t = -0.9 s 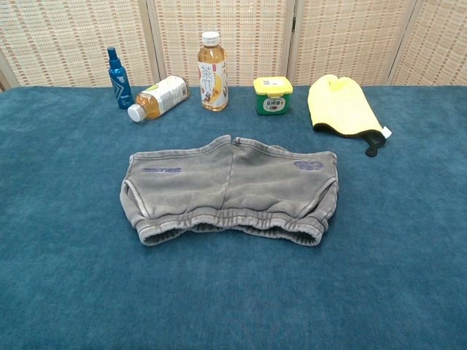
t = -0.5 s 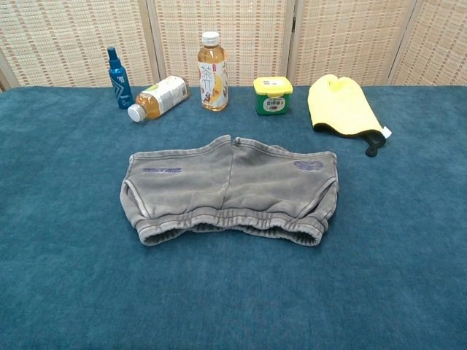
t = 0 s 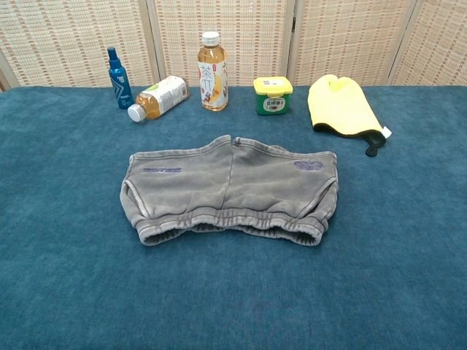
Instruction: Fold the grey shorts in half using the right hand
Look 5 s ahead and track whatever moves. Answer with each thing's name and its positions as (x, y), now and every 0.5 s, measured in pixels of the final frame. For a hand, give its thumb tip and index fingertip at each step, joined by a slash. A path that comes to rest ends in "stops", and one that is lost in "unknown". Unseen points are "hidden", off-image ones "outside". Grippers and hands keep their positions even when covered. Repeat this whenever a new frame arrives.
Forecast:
grey shorts: (229, 190) (229, 190) (229, 190) (229, 190) (228, 190) (254, 192) (314, 196) (296, 195) (274, 193) (263, 193) (259, 194)
right robot hand: outside (407, 195)/(385, 168) (361, 200)/(340, 178) (336, 205)/(315, 185) (326, 203)/(310, 192) (364, 194)/(355, 183) (433, 179)/(412, 173) (356, 164)/(333, 156) (278, 164)/(256, 158) (241, 178)/(221, 174) (242, 186)/(181, 139)

